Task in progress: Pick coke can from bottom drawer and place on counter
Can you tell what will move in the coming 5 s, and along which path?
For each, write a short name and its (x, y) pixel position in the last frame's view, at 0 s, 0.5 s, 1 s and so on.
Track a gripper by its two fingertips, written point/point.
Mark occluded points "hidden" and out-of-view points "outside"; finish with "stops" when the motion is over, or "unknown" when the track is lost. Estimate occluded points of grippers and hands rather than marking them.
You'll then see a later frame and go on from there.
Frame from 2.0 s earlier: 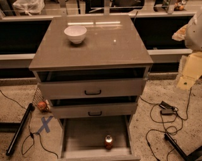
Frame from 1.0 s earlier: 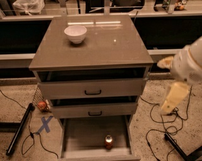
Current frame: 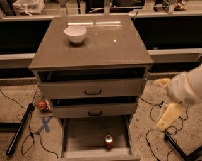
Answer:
robot gripper with yellow fingers: (155, 130)/(153, 83) (149, 135)/(150, 90) (143, 139)/(147, 97) (136, 144)/(142, 104) (127, 146)/(135, 110) (124, 145)/(132, 110) (115, 143)/(123, 112) (111, 145)/(120, 118) (108, 147)/(118, 121) (105, 148)/(117, 125) (104, 147)/(115, 128)

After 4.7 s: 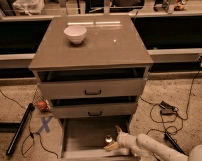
red coke can: (109, 142) (109, 142) (109, 142) (109, 142) (113, 137) (119, 134) (125, 134) (142, 112) (152, 89) (156, 73) (152, 66)
robot gripper with yellow fingers: (104, 148)/(116, 126) (104, 146)/(114, 129) (103, 144)/(112, 131) (104, 143)/(111, 133) (108, 139)/(115, 130) (115, 136)/(120, 126) (123, 138)/(125, 125) (140, 116)/(141, 101) (150, 92)/(150, 77) (154, 75)/(152, 61) (149, 67)/(148, 54)

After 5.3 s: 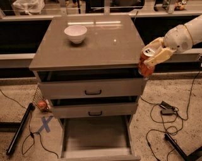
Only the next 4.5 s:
red coke can: (147, 62) (132, 57) (127, 53) (126, 47) (130, 40) (129, 41) (128, 44) stops
robot gripper with yellow fingers: (144, 63)/(143, 50) (128, 55)/(129, 44) (122, 50)/(124, 41) (120, 45)/(124, 35) (123, 37)/(127, 28) (123, 38)/(127, 29) (122, 41)/(127, 32) (122, 42)/(129, 30) (128, 41)/(138, 24) (131, 41)/(144, 19)

